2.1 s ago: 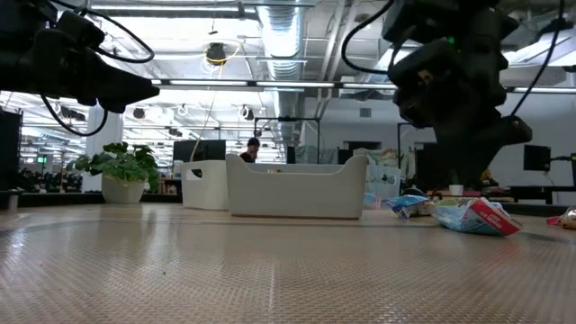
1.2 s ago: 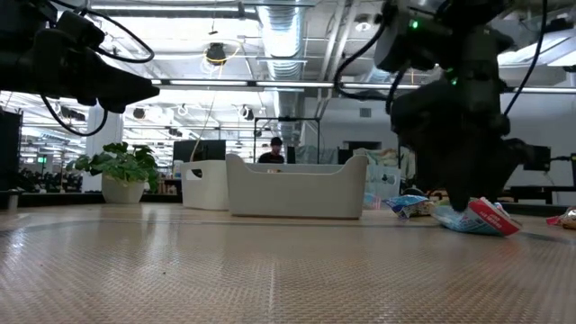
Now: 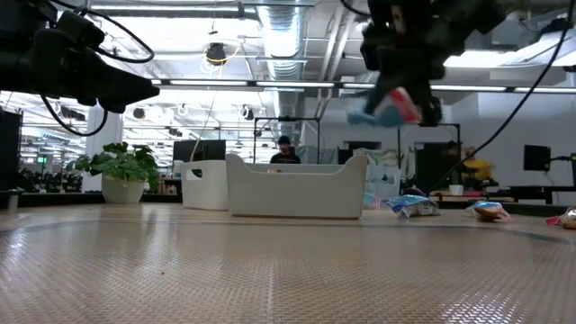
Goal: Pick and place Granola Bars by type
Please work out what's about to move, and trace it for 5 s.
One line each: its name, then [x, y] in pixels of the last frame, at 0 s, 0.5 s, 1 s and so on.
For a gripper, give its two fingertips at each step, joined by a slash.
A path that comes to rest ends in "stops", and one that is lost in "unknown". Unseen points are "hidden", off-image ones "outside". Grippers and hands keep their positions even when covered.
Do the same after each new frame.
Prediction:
light blue and red granola bar: [386, 109] [354, 113] [357, 156] [360, 192] stops
blue and pink granola bar: [569, 219] [569, 219] [569, 219] [569, 219] [569, 219] [569, 219] [570, 218] [571, 218] [572, 217] [516, 179] [421, 126]
robot's right gripper: [373, 115]/[374, 118] [349, 110]/[350, 110] [362, 146]/[362, 146] [355, 158]/[360, 156] [381, 133]/[388, 136] [507, 143]/[521, 146] outside outside outside [553, 204]/[556, 206] [392, 125]/[393, 130]

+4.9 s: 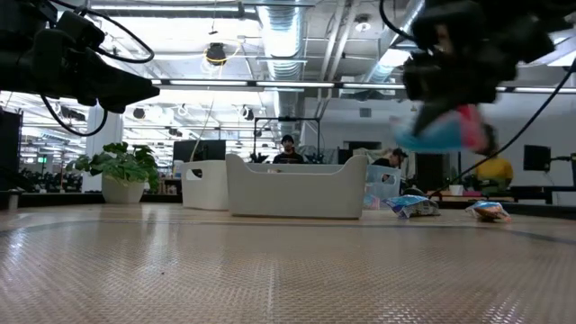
blue and pink granola bar: [441, 130] [358, 118] [352, 142] [363, 181] [365, 192] stops
dark blue and silver granola bar: [411, 206] [411, 206] [411, 206] [411, 206] [411, 206] [411, 206] [411, 206] [410, 206] [409, 206] [403, 197] [374, 144]
robot's right gripper: [417, 138]/[418, 143] [344, 108]/[345, 111] [348, 137]/[349, 137] [357, 159]/[361, 158] [363, 131]/[365, 130] [421, 138]/[402, 132] [441, 175]/[421, 170] [434, 200]/[416, 193] [424, 213]/[407, 205] [408, 205]/[405, 203] [380, 146]/[379, 145]

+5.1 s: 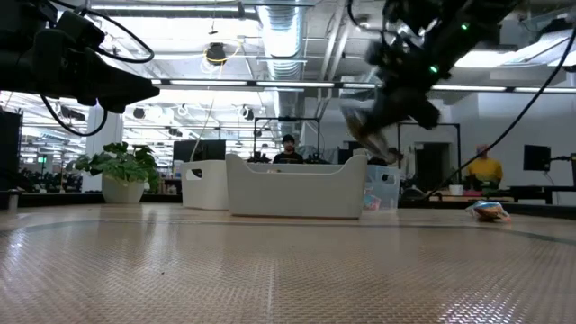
dark blue and silver granola bar: [367, 132] [287, 99] hidden hidden hidden hidden hidden hidden hidden hidden hidden
blue and orange granola bar: [489, 212] [489, 212] [489, 212] [489, 212] [489, 212] [489, 212] [489, 212] [489, 212] [489, 212] [490, 212] [477, 206]
robot's right gripper: [365, 132]/[365, 131] [289, 98]/[289, 97] [244, 108]/[243, 107] [241, 127]/[240, 124] [248, 132]/[247, 124] [277, 113]/[278, 113] [417, 133]/[422, 137] [462, 166]/[484, 171] [469, 179]/[493, 181] [469, 201]/[496, 205] [482, 215]/[500, 217]

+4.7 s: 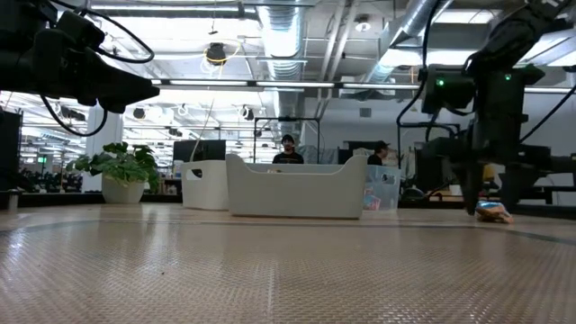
blue and orange granola bar: [491, 212] [467, 202] [412, 165] [363, 126] [331, 135] hidden hidden hidden hidden hidden hidden
robot's right gripper: [474, 209]/[501, 213] [479, 212]/[489, 213] [397, 168]/[398, 169] [358, 119]/[359, 120] [333, 138]/[333, 138] [326, 152]/[327, 151] [339, 114]/[340, 118] [420, 92]/[408, 99] [448, 104]/[429, 108] [469, 110]/[447, 114] [468, 91]/[449, 95]

